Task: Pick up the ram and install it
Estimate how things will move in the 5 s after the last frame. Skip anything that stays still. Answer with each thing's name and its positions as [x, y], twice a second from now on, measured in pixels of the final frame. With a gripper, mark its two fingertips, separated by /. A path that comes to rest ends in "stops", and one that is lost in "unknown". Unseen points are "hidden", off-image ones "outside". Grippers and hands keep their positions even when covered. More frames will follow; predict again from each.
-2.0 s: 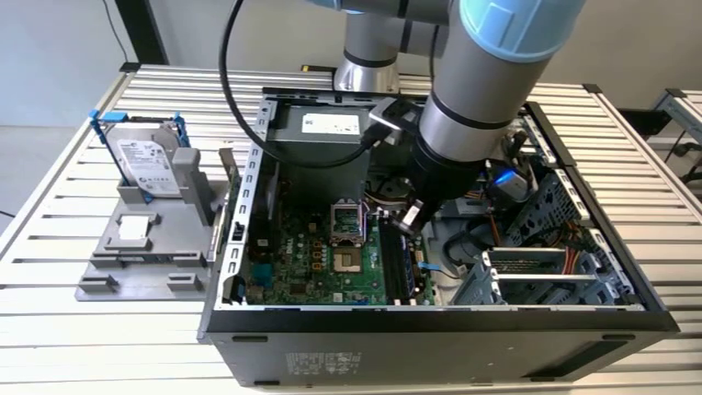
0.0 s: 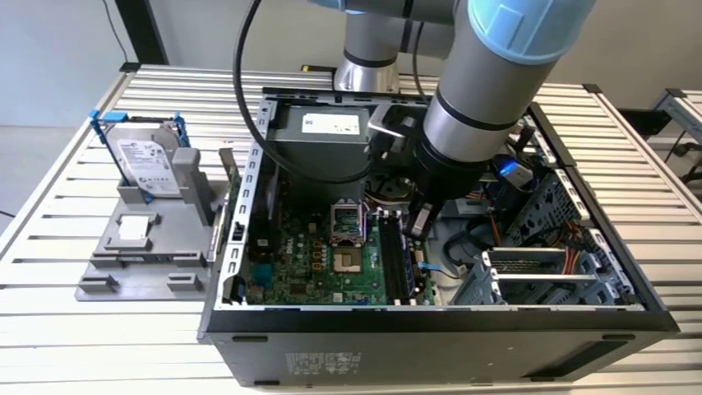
gripper: [411, 234]/[411, 234] [411, 233]/[411, 233] [412, 233]/[412, 233] [416, 233]/[416, 233] [415, 233]/[415, 233] [414, 233]/[414, 233] [415, 234]/[415, 234] [414, 236]/[414, 236] [412, 239]/[412, 239] [411, 243]/[411, 243] [410, 248]/[410, 248]

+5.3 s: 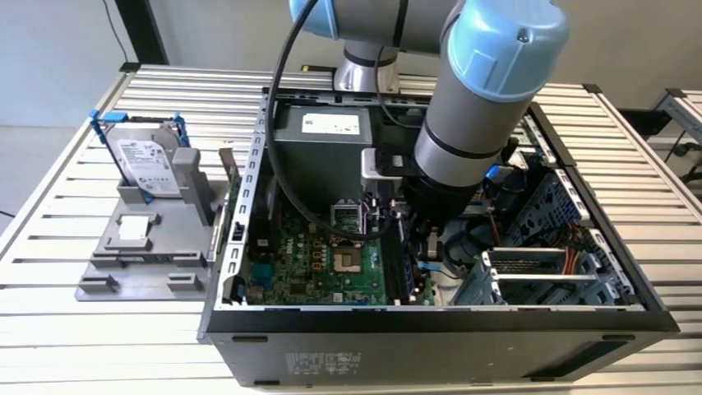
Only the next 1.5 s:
gripper: [409, 250]/[409, 250] [411, 245]/[411, 245] [415, 236]/[415, 236] [418, 226]/[418, 226]

